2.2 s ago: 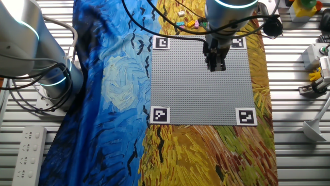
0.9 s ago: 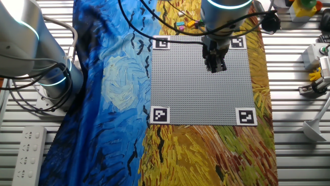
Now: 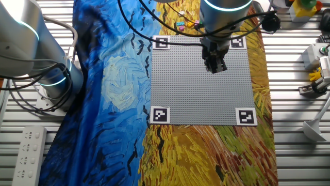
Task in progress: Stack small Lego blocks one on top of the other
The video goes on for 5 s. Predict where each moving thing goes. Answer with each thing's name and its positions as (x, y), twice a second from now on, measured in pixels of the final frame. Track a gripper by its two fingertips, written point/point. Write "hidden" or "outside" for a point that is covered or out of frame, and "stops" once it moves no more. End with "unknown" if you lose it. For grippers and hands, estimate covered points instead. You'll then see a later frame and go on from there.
gripper: (209, 69)/(209, 69) (209, 69)/(209, 69) (213, 76)/(213, 76) (225, 87)/(225, 87) (225, 88)/(225, 88) (225, 87)/(225, 87) (224, 86)/(224, 86) (224, 68)/(224, 68) (222, 58)/(222, 58) (222, 56)/(222, 56) (221, 40)/(221, 40)

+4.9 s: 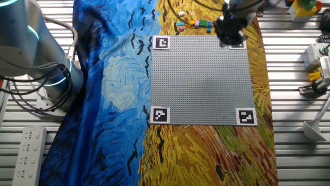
gripper: (221, 43)/(221, 43) (220, 38)/(220, 38) (220, 37)/(220, 37) (224, 28)/(224, 28) (227, 23)/(229, 24) (227, 23)/(230, 26) (228, 23)/(231, 26) (232, 21)/(239, 26) (230, 23)/(237, 28) stops

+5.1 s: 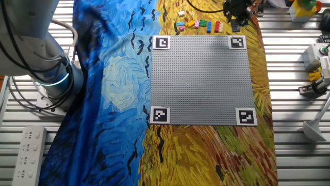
dark gray Lego plate: (235, 25) (235, 25) (235, 25) (235, 25) (235, 25) (235, 25) (235, 25) (234, 25) (231, 24) (228, 24) (227, 24)
gripper: (229, 24)/(237, 29) (229, 24)/(237, 28) (229, 23)/(237, 27) (231, 24)/(239, 28) (229, 24)/(240, 30) (227, 24)/(239, 30) (226, 23)/(237, 30) (224, 23)/(236, 29) (220, 22)/(231, 28) (217, 21)/(228, 28) (215, 21)/(226, 27)

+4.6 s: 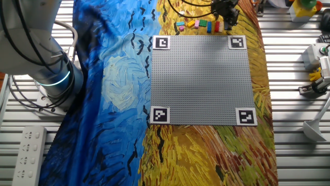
dark gray Lego plate: (227, 24) (227, 24) (226, 24) (226, 24) (226, 24) (226, 23) (226, 23) (226, 23) (228, 22) (233, 25) (234, 26)
gripper: (217, 21)/(228, 28) (215, 21)/(226, 27) (219, 20)/(230, 26) (220, 21)/(232, 26) (220, 21)/(232, 27) (222, 22)/(230, 26) (223, 22)/(229, 26) (224, 22)/(229, 25) (225, 20)/(231, 23) (227, 23)/(231, 24) (230, 25)/(231, 25)

